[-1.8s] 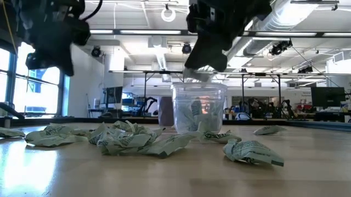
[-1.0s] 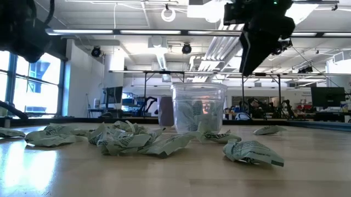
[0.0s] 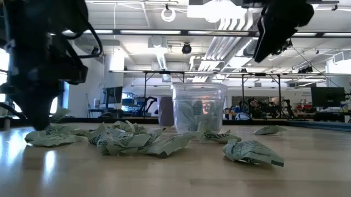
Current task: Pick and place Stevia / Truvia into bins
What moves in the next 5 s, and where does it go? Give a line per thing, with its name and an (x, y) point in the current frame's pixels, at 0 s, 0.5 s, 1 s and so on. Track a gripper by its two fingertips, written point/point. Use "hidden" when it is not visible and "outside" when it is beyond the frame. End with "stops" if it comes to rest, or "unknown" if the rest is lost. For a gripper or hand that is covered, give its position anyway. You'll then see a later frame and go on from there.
crumpled green sweetener packet: (50, 117) (114, 118) (177, 120) (200, 122) stops
crumpled green sweetener packet: hidden hidden hidden hidden hidden (260, 123) (232, 99) (204, 74) (193, 89) (188, 109) (188, 109)
crumpled green sweetener packet: (59, 130) (59, 130) (59, 130) (59, 130) (59, 130) (59, 130) (59, 130) (59, 130) (59, 130) (58, 127) (53, 111)
robot's left gripper: (47, 135)/(47, 135) (137, 82)/(137, 82) (205, 90)/(206, 88) (127, 72)/(129, 64) (77, 49)/(82, 37) (70, 48)/(75, 37) (55, 50)/(59, 43) (54, 83)/(58, 75) (39, 79)/(44, 56) (58, 114)/(36, 110) (49, 138)/(34, 141)
robot's right gripper: (257, 62)/(254, 59) (271, 39)/(276, 40) (289, 35)/(290, 40) (307, 89)/(294, 90) (283, 123)/(264, 118) (272, 134)/(256, 130) (268, 133)/(268, 133) (208, 71)/(208, 71) (206, 69)/(202, 73) (253, 91)/(242, 88) (261, 87)/(251, 83)

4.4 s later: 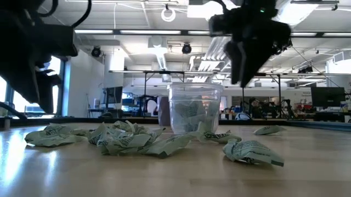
crumpled green sweetener packet: (59, 130) (54, 114) (88, 81) (193, 102) (195, 106) stops
crumpled green sweetener packet: (270, 130) (270, 130) (270, 130) (270, 130) (270, 130) (269, 130) (249, 125) (230, 119) (211, 113) stops
robot's left gripper: (52, 112)/(36, 102) (51, 139)/(27, 144) (84, 81)/(83, 81) (191, 72)/(192, 67) (117, 62)/(115, 53) (54, 90)/(55, 84) (65, 104)/(66, 98) (77, 104)/(82, 98) (94, 124)/(112, 117) (86, 134)/(90, 136) (148, 74)/(148, 73)
robot's right gripper: (242, 86)/(233, 84) (263, 90)/(251, 87) (274, 67)/(272, 67) (280, 77)/(277, 79) (277, 115)/(266, 112) (274, 138)/(273, 138) (218, 68)/(217, 69) (211, 59)/(211, 65) (243, 67)/(245, 66) (253, 72)/(253, 69) (258, 50)/(259, 49)

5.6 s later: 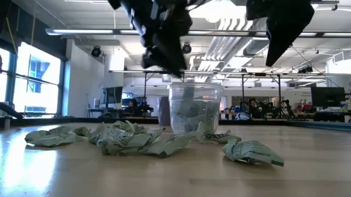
crumpled green sweetener packet: (188, 95) (191, 97) (191, 97) (191, 97) (191, 97) (191, 98) (191, 99) (193, 99) (194, 100) stops
crumpled green sweetener packet: hidden hidden hidden hidden hidden hidden hidden hidden hidden (186, 49) (199, 72)
robot's left gripper: (180, 78)/(186, 70) (101, 57)/(106, 50) (77, 56)/(83, 47) (77, 57)/(82, 49) (85, 55)/(90, 46) (125, 72)/(134, 63) (163, 101)/(173, 94) (173, 120)/(184, 119) (168, 130)/(171, 130) (164, 81)/(165, 81) (193, 79)/(195, 75)
robot's right gripper: (269, 65)/(268, 65) (226, 90)/(223, 88) (207, 123)/(204, 119) (208, 134)/(207, 133) (203, 101)/(203, 101) (199, 70)/(199, 75) (238, 56)/(245, 60) (241, 58)/(250, 60) (241, 61)/(250, 62) (247, 63)/(250, 63) (260, 60)/(259, 60)

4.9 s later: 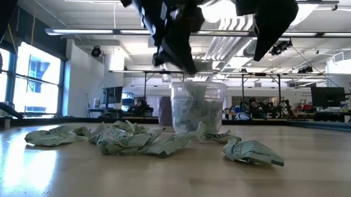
crumpled green sweetener packet: (200, 66) (196, 99) stops
crumpled green sweetener packet: (122, 127) (122, 127) (122, 127) (137, 103) (152, 78) (184, 92) (181, 100) stops
crumpled green sweetener packet: (139, 130) (139, 130) (139, 130) (139, 130) (139, 130) (139, 130) (139, 130) (139, 130) (139, 130) (142, 118) (165, 59)
robot's left gripper: (193, 73)/(193, 72) (122, 70)/(128, 67) (105, 115)/(116, 116) (127, 123)/(130, 123) (150, 80)/(150, 80) (186, 72)/(189, 67) (122, 91)/(135, 83) (131, 115)/(141, 113) (129, 132)/(138, 135) (144, 130)/(145, 130) (170, 46)/(170, 45)
robot's right gripper: (256, 61)/(255, 61) (265, 58)/(262, 58) (257, 59)/(257, 59) (257, 61)/(257, 61) (261, 62)/(262, 61) (264, 63)/(263, 62) (267, 61)/(265, 60) (269, 62)/(266, 60) (267, 62)/(266, 60) (269, 63)/(268, 60) (271, 63)/(270, 60)

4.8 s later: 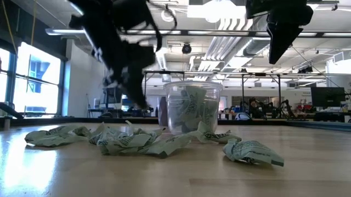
crumpled green sweetener packet: (181, 100) (181, 101) (181, 102) (181, 105) (181, 105) (181, 105) (181, 105) (181, 105) (181, 105) (185, 106) (184, 107)
crumpled green sweetener packet: (145, 107) (180, 55) (193, 92) (194, 97) (193, 97) (193, 97) (193, 97) (193, 97) (193, 97) (195, 101) (194, 102)
crumpled green sweetener packet: (82, 132) (82, 132) (82, 132) (82, 132) (82, 132) (85, 131) (92, 127) (151, 71) (188, 84) (204, 97) (204, 97)
robot's left gripper: (144, 108)/(145, 108) (179, 67)/(179, 66) (197, 93)/(198, 92) (184, 82)/(191, 74) (77, 102)/(86, 101) (72, 129)/(90, 127) (84, 137)/(93, 137) (143, 87)/(143, 87) (186, 89)/(186, 88) (188, 83)/(195, 74) (129, 60)/(132, 56)
robot's right gripper: (272, 63)/(271, 60) (269, 63)/(268, 60) (267, 62)/(267, 60) (268, 61)/(266, 59) (261, 70)/(256, 68) (256, 79)/(252, 75) (254, 79)/(250, 73) (256, 61)/(254, 55) (262, 61)/(261, 55) (263, 61)/(262, 55) (292, 83)/(279, 88)

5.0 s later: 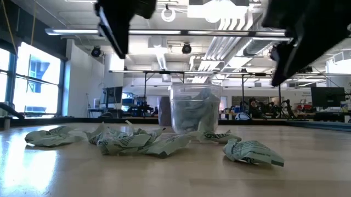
clear plastic tub: (195, 109) (195, 109) (186, 109) stops
crumpled green sweetener packet: (194, 117) (193, 117) (185, 118) stops
crumpled green sweetener packet: (196, 124) (196, 124) (188, 125) stops
crumpled green sweetener packet: (188, 115) (187, 115) (179, 115) stops
crumpled green sweetener packet: (196, 112) (195, 112) (187, 113) stops
crumpled green sweetener packet: (207, 115) (207, 115) (197, 115) (197, 115) (197, 115) (197, 116) stops
crumpled green sweetener packet: (194, 108) (193, 108) (185, 109) stops
crumpled green sweetener packet: (199, 105) (198, 105) (190, 106) stops
crumpled green sweetener packet: (184, 107) (183, 107) (175, 107) stops
crumpled green sweetener packet: (194, 102) (193, 102) (185, 102) stops
crumpled green sweetener packet: (204, 97) (204, 97) (196, 99) (196, 99) (196, 99) (197, 101) (200, 101) stops
crumpled green sweetener packet: (218, 135) (218, 135) (219, 135) (230, 97) (191, 80) (190, 96) stops
robot's left gripper: (124, 60)/(127, 55) (80, 76)/(84, 72) (64, 78)/(64, 74) (64, 79)/(64, 75) (66, 77)/(67, 73) (70, 76)/(70, 72) (72, 75)/(73, 70) (52, 95)/(58, 88) (55, 117)/(67, 111) (67, 119)/(80, 114) (40, 123)/(68, 112)
robot's right gripper: (287, 78)/(274, 86) (239, 135)/(227, 133) (214, 154)/(215, 150) (229, 81)/(229, 82) (189, 87)/(190, 88) (187, 107)/(188, 108) (190, 91)/(192, 95) (225, 73)/(222, 73) (261, 75)/(254, 74) (274, 72)/(265, 71) (273, 72)/(266, 72)

